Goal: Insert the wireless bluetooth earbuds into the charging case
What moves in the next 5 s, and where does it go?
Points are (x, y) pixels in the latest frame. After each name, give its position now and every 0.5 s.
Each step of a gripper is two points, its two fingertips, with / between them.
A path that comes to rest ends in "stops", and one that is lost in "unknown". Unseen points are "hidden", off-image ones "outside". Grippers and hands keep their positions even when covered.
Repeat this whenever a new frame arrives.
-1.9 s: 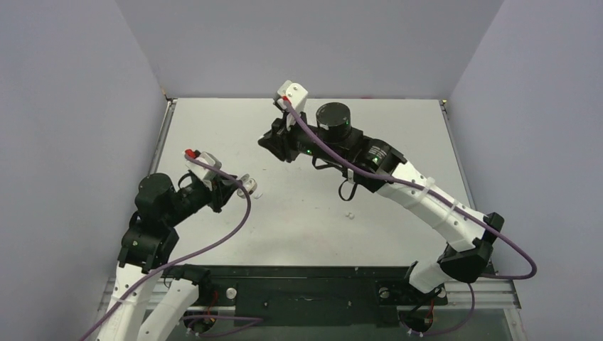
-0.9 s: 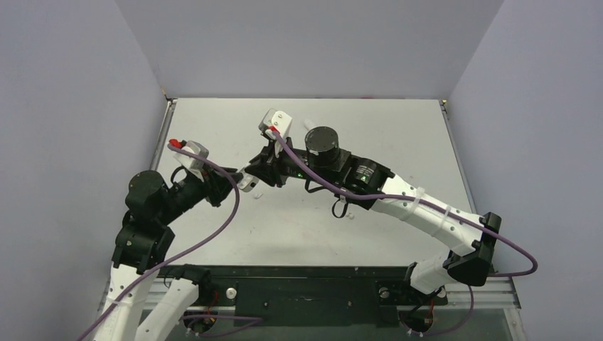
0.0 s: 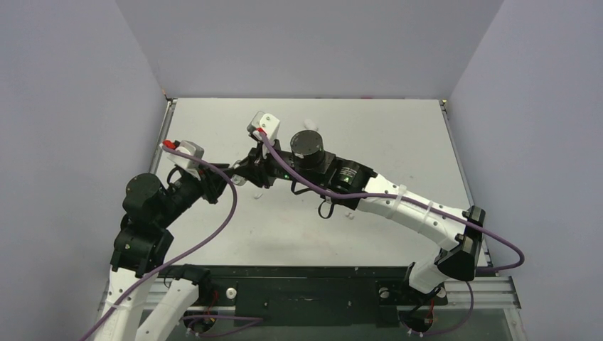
robot's right gripper: (235, 170)/(237, 168) (235, 166)/(237, 164) (236, 166)/(238, 164) (239, 166)/(241, 163) (238, 166)/(240, 163) (236, 167)/(238, 165) (234, 166)/(236, 163) (241, 156)/(243, 154) (238, 166)/(239, 163) (243, 165)/(245, 162) (235, 169)/(237, 167)

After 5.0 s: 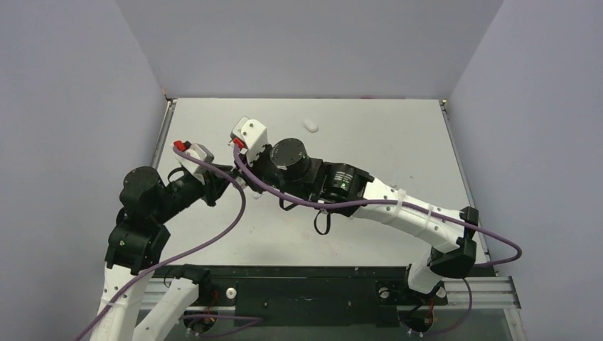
white charging case with dark spot: (240, 178) (242, 179) (243, 181) (244, 180) (243, 179) (231, 176) (210, 172) (194, 169) stops
white earbud: hidden hidden hidden hidden (244, 175) (232, 173) (211, 169) (195, 166) stops
robot's left gripper: (235, 169)/(237, 170) (235, 170)/(236, 171) (237, 171)/(239, 173) (235, 169)/(236, 170) (234, 170)/(236, 172) (212, 158)/(214, 159) (187, 167)/(190, 167) stops
robot's right gripper: (234, 170)/(236, 168) (237, 175)/(238, 173) (241, 174)/(243, 172) (248, 175)/(248, 175) (249, 167)/(249, 167) (257, 153)/(264, 148) (244, 192)/(258, 181) (243, 192)/(250, 184) (249, 196)/(254, 190) (248, 199)/(253, 193) (250, 201)/(254, 195)

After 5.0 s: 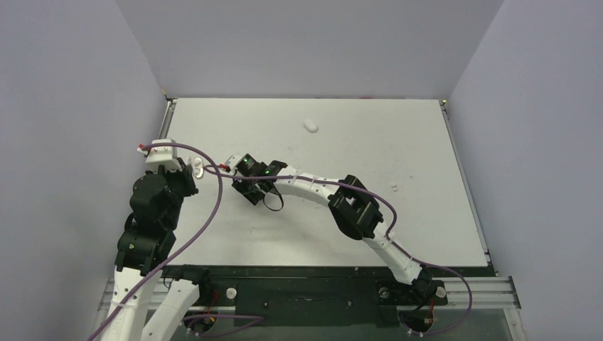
white charging case with dark spot: (197, 168) (197, 168) (200, 166) (209, 161) (222, 150) (224, 143) (223, 141) stops
white earbud: (198, 165) (198, 165) (201, 164) (211, 158) (223, 148) hidden hidden hidden hidden hidden hidden
white earbud: hidden hidden hidden (229, 128) (212, 133) hidden hidden hidden hidden hidden hidden
robot's left gripper: (186, 166)/(188, 165) (186, 165)/(189, 165) (189, 165)/(192, 165) (195, 159)/(197, 159) (211, 146)/(213, 146) (212, 137)/(214, 137) stops
robot's right gripper: (250, 201)/(254, 195) (251, 200)/(253, 198) (251, 200)/(252, 199) (245, 136)/(246, 136) (210, 130)/(210, 131) (215, 133)/(216, 134) (217, 136)/(218, 137) stops

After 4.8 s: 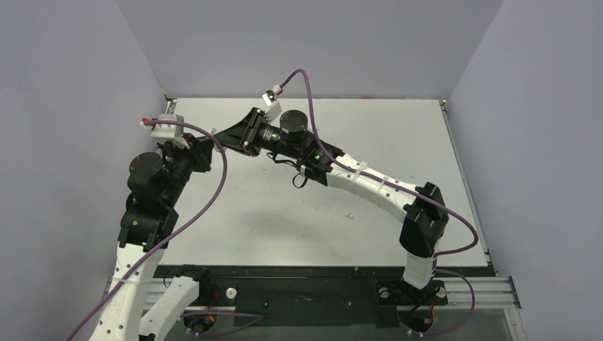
white charging case with dark spot: (219, 140) (219, 140) (219, 140) (218, 139) (220, 139) (221, 142) (221, 146) (224, 150) (229, 154) (246, 167) (259, 179)
white earbud: hidden hidden hidden hidden hidden hidden hidden (228, 148) (232, 150) (250, 166) (264, 179)
white earbud: hidden hidden hidden hidden hidden hidden hidden (227, 156) (230, 158) (246, 173) (257, 186)
robot's left gripper: (209, 137)/(211, 137) (209, 138)/(211, 138) (208, 137)/(210, 137) (208, 138)/(210, 138) (209, 138)/(211, 138) (212, 141)/(214, 141) (213, 145)/(215, 145) (214, 152)/(215, 152) (215, 150)/(217, 150) (243, 160)/(245, 162) (252, 169)/(253, 171)
robot's right gripper: (214, 139)/(215, 140) (217, 139)/(218, 140) (211, 140)/(211, 140) (213, 143)/(214, 143) (215, 143)/(216, 143) (219, 144)/(220, 144) (219, 146)/(221, 147) (226, 138)/(228, 140) (234, 136)/(239, 138) (267, 179)/(278, 153) (258, 205)/(261, 180)

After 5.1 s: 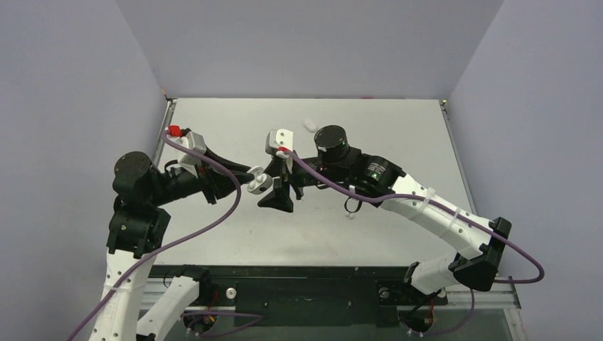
white charging case with dark spot: (259, 180) (256, 181) (262, 173) (288, 144) hidden hidden (379, 164) (379, 164) hidden hidden hidden
robot's left gripper: (252, 170)/(253, 172) (252, 171)/(252, 173) (248, 168)/(251, 173) (244, 163)/(248, 170) (236, 164)/(245, 169) (229, 174)/(239, 175) (225, 172)/(235, 173) stops
robot's right gripper: (258, 203)/(260, 181) (254, 195)/(254, 191) (259, 184)/(260, 179) (266, 166)/(268, 162) (353, 150)/(356, 152) (367, 165)/(369, 168) (373, 161)/(380, 169) (377, 140)/(396, 149) (303, 114)/(323, 112) stops

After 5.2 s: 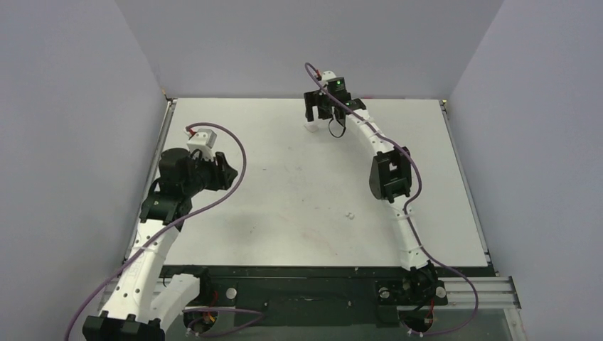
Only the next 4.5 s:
plain white oval case: (310, 125) (310, 125) (310, 125) (310, 125) hidden hidden hidden hidden (293, 191) (292, 203)
robot's left gripper: (225, 170)/(235, 171) (257, 125)/(267, 131) (304, 104)/(312, 109) (313, 112)/(323, 112) (303, 113)/(314, 110) (304, 123)/(312, 119) (307, 126)/(313, 124) (301, 156)/(307, 155) (288, 194)/(295, 192) (235, 178)/(243, 173)
robot's right gripper: (304, 114)/(324, 110) (321, 110)/(342, 109) (339, 119)/(361, 121) (346, 130)/(369, 132) (349, 134)/(372, 136) (353, 138)/(377, 139) (354, 138)/(378, 138) (358, 140)/(382, 141) (346, 167)/(371, 166) (292, 193)/(317, 188)

